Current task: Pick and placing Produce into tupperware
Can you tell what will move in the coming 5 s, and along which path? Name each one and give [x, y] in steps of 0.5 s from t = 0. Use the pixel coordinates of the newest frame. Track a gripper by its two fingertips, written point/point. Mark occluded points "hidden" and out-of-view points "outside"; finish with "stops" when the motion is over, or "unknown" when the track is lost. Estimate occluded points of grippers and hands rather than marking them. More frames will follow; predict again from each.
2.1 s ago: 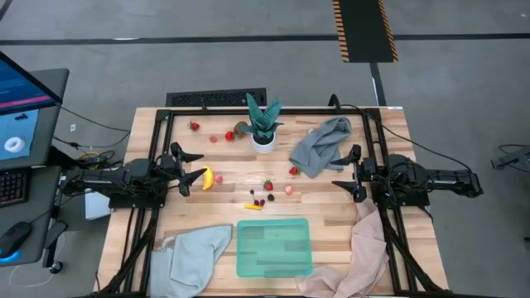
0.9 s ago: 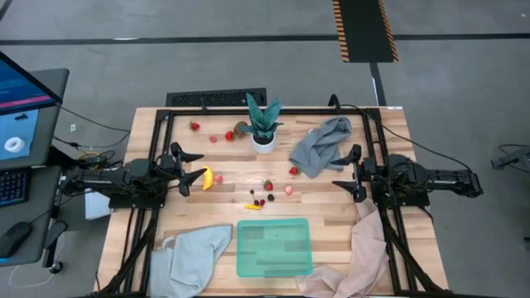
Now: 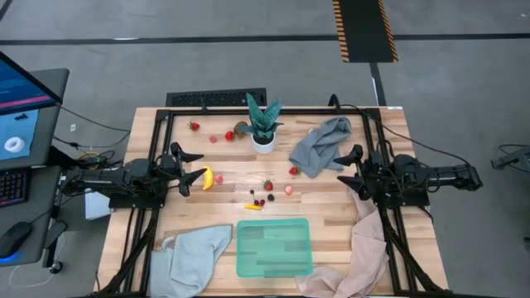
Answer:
red strawberry: [295, 171] [295, 171] [295, 171] [295, 171] [295, 171] [295, 171] [295, 171] [295, 171] [288, 177] [280, 185] [272, 204]
robot's right gripper: [337, 177]/[333, 160] [323, 175]/[325, 159] [308, 174]/[313, 158] [304, 173]/[309, 161] [301, 180]/[304, 167] [299, 179]/[302, 165] [298, 176]/[301, 166] [299, 172]/[300, 169] [298, 169]/[298, 168] [286, 176]/[287, 175] [278, 205]/[277, 203]

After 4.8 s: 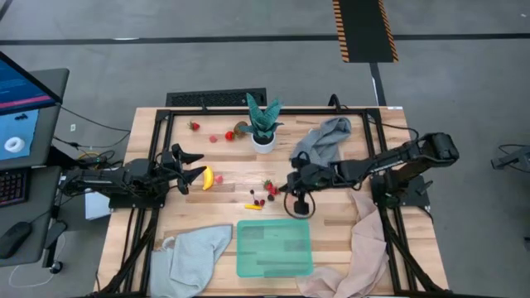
red strawberry: [275, 190] [275, 217] [277, 232] [279, 241] [282, 248] stops
robot's left gripper: [205, 156]/[207, 167] [204, 156]/[207, 167] [204, 156]/[207, 167] [205, 156]/[207, 167] [205, 157]/[207, 167] [205, 156]/[207, 167] [205, 156]/[209, 165] [211, 157]/[215, 167] [229, 158]/[232, 170] [246, 163]/[247, 174] [255, 166]/[254, 177]
robot's right gripper: [279, 191]/[279, 191] [280, 218]/[280, 217] [280, 233]/[280, 232] [278, 239]/[278, 239] [278, 239]/[277, 236] [272, 225]/[271, 222] [278, 207]/[278, 203] [285, 194]/[284, 190] [299, 196]/[298, 192] [307, 214]/[305, 210] [321, 211]/[319, 208]

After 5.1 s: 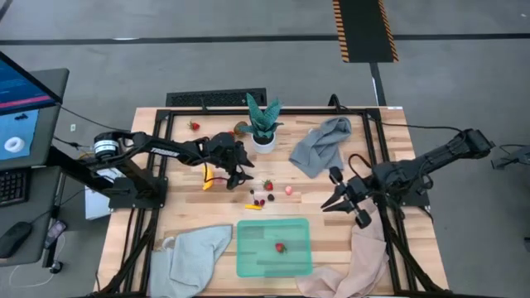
red strawberry: [268, 185] [268, 185] [268, 185] [268, 185] [270, 185] [276, 189] [284, 211] [283, 225] [278, 231] [271, 231] [270, 231]
robot's left gripper: [255, 167]/[254, 178] [259, 170]/[258, 181] [265, 176]/[263, 186] [266, 177]/[265, 185] [265, 181]/[265, 181] [272, 185]/[272, 186] [278, 210]/[278, 210] [277, 229]/[277, 229] [278, 226]/[278, 227] [284, 225]/[281, 234] [267, 199]/[264, 210]
robot's right gripper: [324, 211]/[322, 207] [325, 210]/[323, 207] [327, 214]/[325, 211] [327, 214]/[325, 211] [327, 214]/[325, 211] [327, 214]/[325, 211] [327, 215]/[325, 212] [322, 217]/[320, 214] [322, 217]/[320, 214] [318, 218]/[316, 215] [307, 194]/[307, 191]

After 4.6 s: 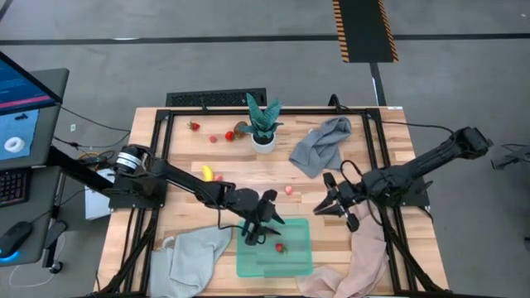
robot's left gripper: [284, 223]/[280, 233] [258, 191]/[255, 202] [227, 176]/[226, 186] stops
robot's right gripper: [315, 213]/[313, 210] [306, 188]/[305, 184] [297, 182]/[299, 170] [290, 188]/[292, 176] [291, 190]/[294, 179] [287, 193]/[290, 182] [287, 194]/[290, 182] [288, 194]/[291, 182] [287, 195]/[291, 184] stops

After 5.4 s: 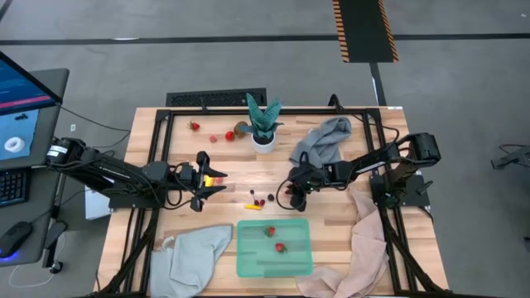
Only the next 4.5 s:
small pink fruit: [288, 190] [277, 191] [275, 218] [280, 234] stops
robot's left gripper: [228, 176]/[227, 186] [228, 176]/[227, 186] [228, 176]/[227, 186] [229, 178]/[228, 188] [229, 179]/[228, 188] [229, 179]/[228, 188] [229, 179]/[228, 188] [229, 177]/[228, 186] [227, 166]/[228, 175] [227, 165]/[228, 174]
robot's right gripper: [286, 192]/[287, 188] [274, 194]/[274, 190] [274, 221]/[274, 217] [282, 236]/[281, 232] [281, 235]/[281, 225] [279, 235]/[279, 222] [270, 208]/[271, 195] [273, 196]/[275, 186] [278, 197]/[279, 187] [273, 202]/[274, 191]

